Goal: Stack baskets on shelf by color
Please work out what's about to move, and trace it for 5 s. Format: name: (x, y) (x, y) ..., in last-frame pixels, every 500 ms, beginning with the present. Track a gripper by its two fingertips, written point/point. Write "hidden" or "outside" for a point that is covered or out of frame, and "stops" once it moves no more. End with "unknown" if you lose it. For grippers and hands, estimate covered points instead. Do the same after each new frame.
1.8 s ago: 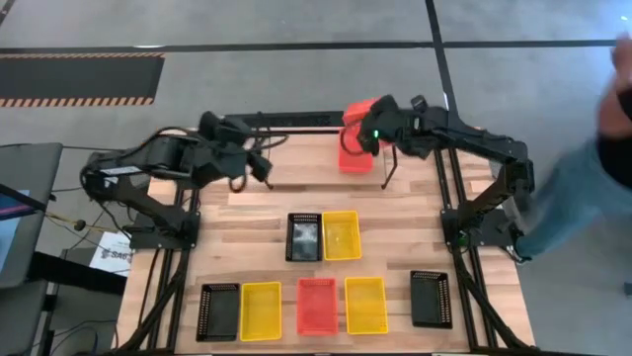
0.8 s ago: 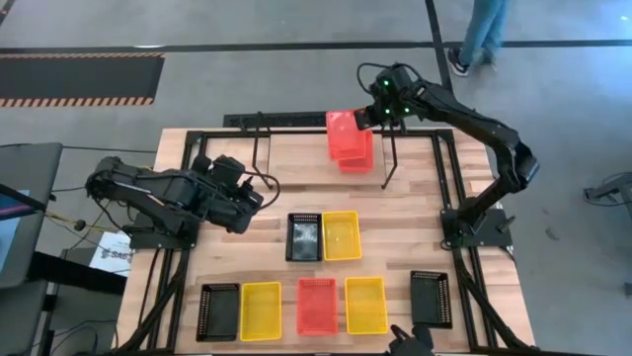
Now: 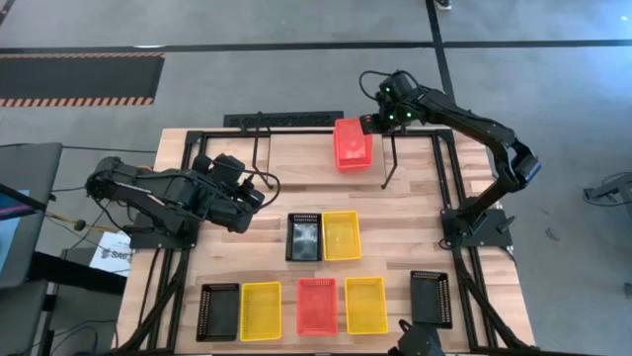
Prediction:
red plastic basket: (353, 142) (354, 146) (356, 149) (358, 153) stops
robot's left gripper: (240, 166)/(252, 174) (241, 166)/(253, 174) (243, 167)/(255, 174) (243, 167)/(255, 174) (243, 167)/(255, 174) (244, 169)/(256, 176) (245, 177)/(258, 183) (258, 203)/(268, 208) (252, 201)/(263, 206) (293, 236)/(294, 248) (299, 249)/(299, 260)
robot's right gripper: (365, 128)/(365, 128) (370, 134)/(370, 134) (371, 135)/(372, 135) (368, 135)/(371, 134) (365, 130)/(368, 129) (357, 130)/(359, 128) (349, 176)/(349, 172) (365, 185)/(366, 180) (368, 193)/(369, 189) (372, 206)/(372, 204) (372, 205)/(372, 202)

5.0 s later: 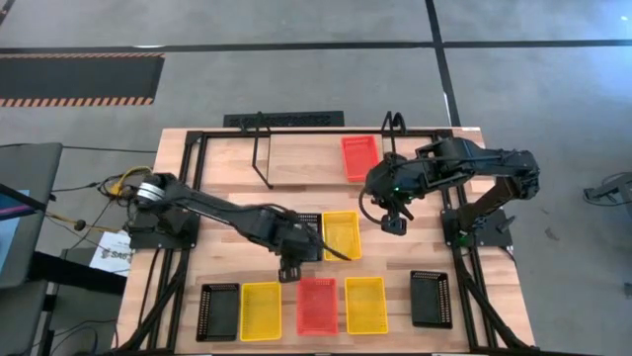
red plastic basket: (317, 306) (317, 306) (317, 306) (317, 306) (317, 305) (317, 299) (323, 283) (321, 246) (320, 209) (318, 172) (312, 169)
robot's left gripper: (299, 249)/(299, 260) (304, 272)/(302, 283) (305, 274)/(303, 285) (311, 275)/(309, 286) (311, 279)/(309, 289) (317, 276)/(317, 276) (320, 251)/(320, 251) (310, 200)/(310, 200) (300, 168)/(300, 168) (298, 149)/(298, 149) (293, 144)/(293, 144)
robot's right gripper: (372, 205)/(372, 202) (369, 189)/(369, 186) (367, 183)/(368, 181) (366, 183)/(367, 180) (366, 184)/(367, 181) (367, 183)/(367, 181) (372, 185)/(373, 182) (386, 164)/(387, 163) (423, 141)/(423, 140) (429, 137)/(429, 137) (379, 143)/(380, 141)

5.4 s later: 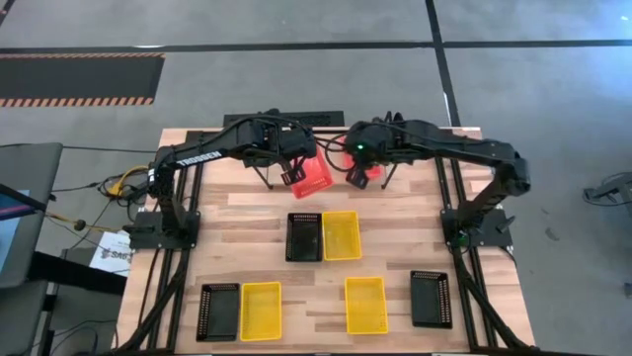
red plastic basket: (307, 167) (313, 162) (325, 159) (330, 159) (331, 159) (333, 162) (341, 153) (354, 132) (359, 130) (358, 148) (365, 151)
robot's left gripper: (291, 145)/(291, 145) (294, 138)/(294, 138) (313, 136)/(313, 136) (314, 138)/(314, 138) (315, 138)/(315, 138) (322, 126)/(325, 135) (264, 106)/(275, 120) (245, 123)/(258, 136) (243, 137)/(254, 150) stops
robot's right gripper: (350, 156)/(352, 154) (359, 167)/(362, 159) (350, 170)/(356, 161) (347, 157)/(352, 150) (346, 150)/(347, 149) (345, 153)/(345, 153) (360, 142)/(360, 142) (368, 111)/(368, 111) (360, 134)/(360, 134) (363, 149)/(363, 149) (370, 154)/(370, 154)

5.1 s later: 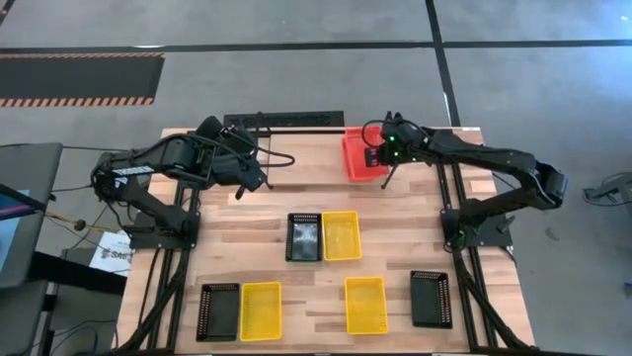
robot's right gripper: (373, 155)/(373, 155) (375, 153)/(375, 153) (371, 150)/(371, 150) (368, 152)/(368, 152) (373, 151)/(373, 151) (370, 155)/(370, 155) (368, 154)/(371, 153) (361, 145)/(366, 143) (363, 143)/(369, 141) (355, 147)/(361, 144) (337, 167)/(337, 167)

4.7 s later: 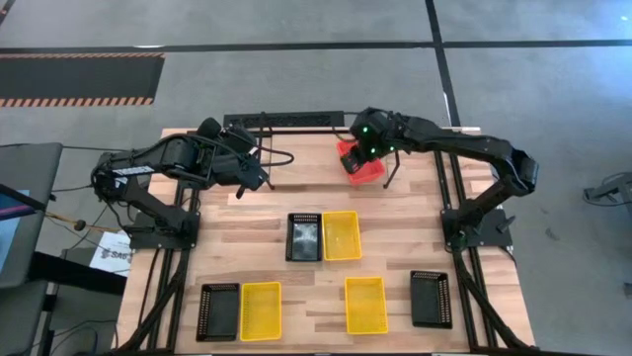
robot's left gripper: (245, 138)/(256, 150) (245, 139)/(257, 150) (246, 141)/(257, 152) (246, 141)/(257, 152) (246, 141)/(257, 153) (246, 142)/(258, 153) (246, 143)/(258, 154) (246, 144)/(258, 156) (245, 181)/(255, 193) (249, 216)/(259, 225) (258, 239)/(266, 248)
robot's right gripper: (345, 157)/(347, 156) (331, 173)/(331, 173) (320, 163)/(320, 163) (328, 161)/(328, 161) (332, 155)/(332, 155) (335, 157)/(335, 157) (339, 150)/(339, 150) (335, 145)/(335, 145) (385, 119)/(385, 119) (409, 117)/(409, 117) (407, 119)/(408, 118)

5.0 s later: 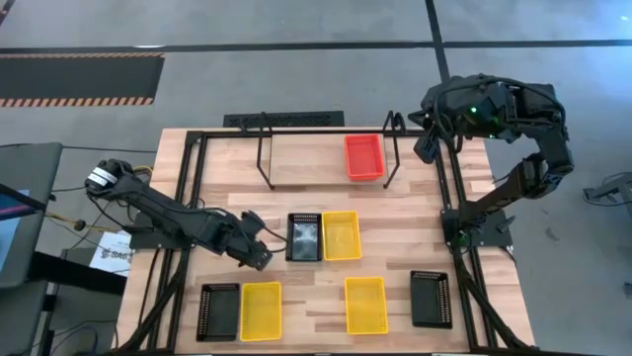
yellow plastic basket: (261, 311) (261, 311) (261, 311) (261, 311) (264, 308) (273, 287) (285, 224) (304, 179) (318, 170) (323, 164) (322, 158)
robot's left gripper: (258, 239)/(266, 248) (261, 258)/(265, 270) (257, 268)/(256, 282) (263, 277)/(261, 291) (259, 283)/(259, 294) (264, 276)/(264, 276) (274, 189)/(274, 190) (302, 150)/(302, 150) (321, 151)/(321, 151) (319, 140)/(319, 140) (319, 136)/(319, 136)

